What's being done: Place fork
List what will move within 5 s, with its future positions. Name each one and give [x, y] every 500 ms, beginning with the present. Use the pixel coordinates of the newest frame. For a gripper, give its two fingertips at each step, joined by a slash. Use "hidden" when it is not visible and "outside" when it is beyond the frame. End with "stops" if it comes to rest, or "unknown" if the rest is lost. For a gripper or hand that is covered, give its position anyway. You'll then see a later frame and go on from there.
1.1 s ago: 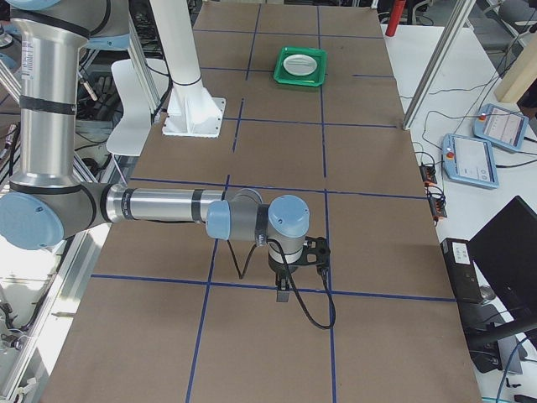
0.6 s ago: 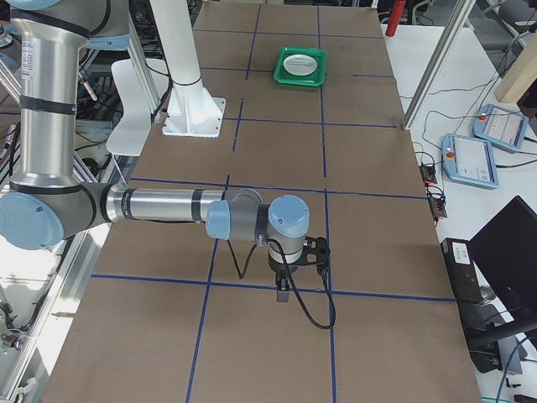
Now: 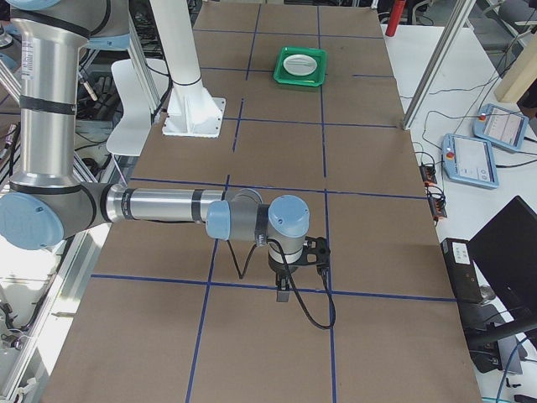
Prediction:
right gripper: outside outside outside [299, 50]/[299, 47] [296, 57]/[297, 55] [294, 62]/[295, 60] stops

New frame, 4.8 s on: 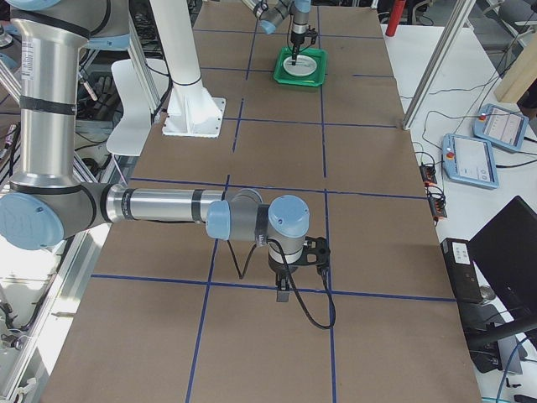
pale green plastic fork: [302, 64] [308, 55] [313, 47] [310, 46] [308, 46] [305, 51] stops
right gripper: [294, 65]/[294, 63] [299, 57]/[299, 55] [304, 49]/[304, 47] [302, 48]/[302, 46] [299, 48]/[299, 46] [297, 51]/[297, 50] [297, 52]/[297, 50] [296, 53]/[297, 50] outside outside outside

